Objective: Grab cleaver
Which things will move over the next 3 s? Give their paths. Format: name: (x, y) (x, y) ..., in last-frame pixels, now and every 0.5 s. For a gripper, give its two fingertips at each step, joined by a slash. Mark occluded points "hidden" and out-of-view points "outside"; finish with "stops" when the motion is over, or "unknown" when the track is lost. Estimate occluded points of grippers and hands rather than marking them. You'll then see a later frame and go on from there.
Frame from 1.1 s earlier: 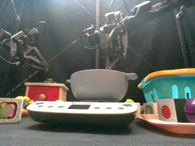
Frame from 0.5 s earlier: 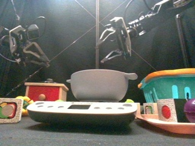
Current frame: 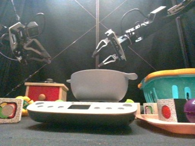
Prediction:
robot's left gripper: (47, 60)/(46, 51) (47, 61)/(47, 52) (46, 62)/(46, 54) (46, 62)/(45, 54) (46, 62)/(46, 54) (46, 63)/(45, 55) (45, 64)/(44, 56)
robot's right gripper: (94, 54)/(101, 64) (93, 57)/(101, 67) (93, 63)/(102, 70) (92, 67)/(101, 73) (93, 71)/(101, 75) (94, 71)/(101, 75) (95, 74)/(99, 76)

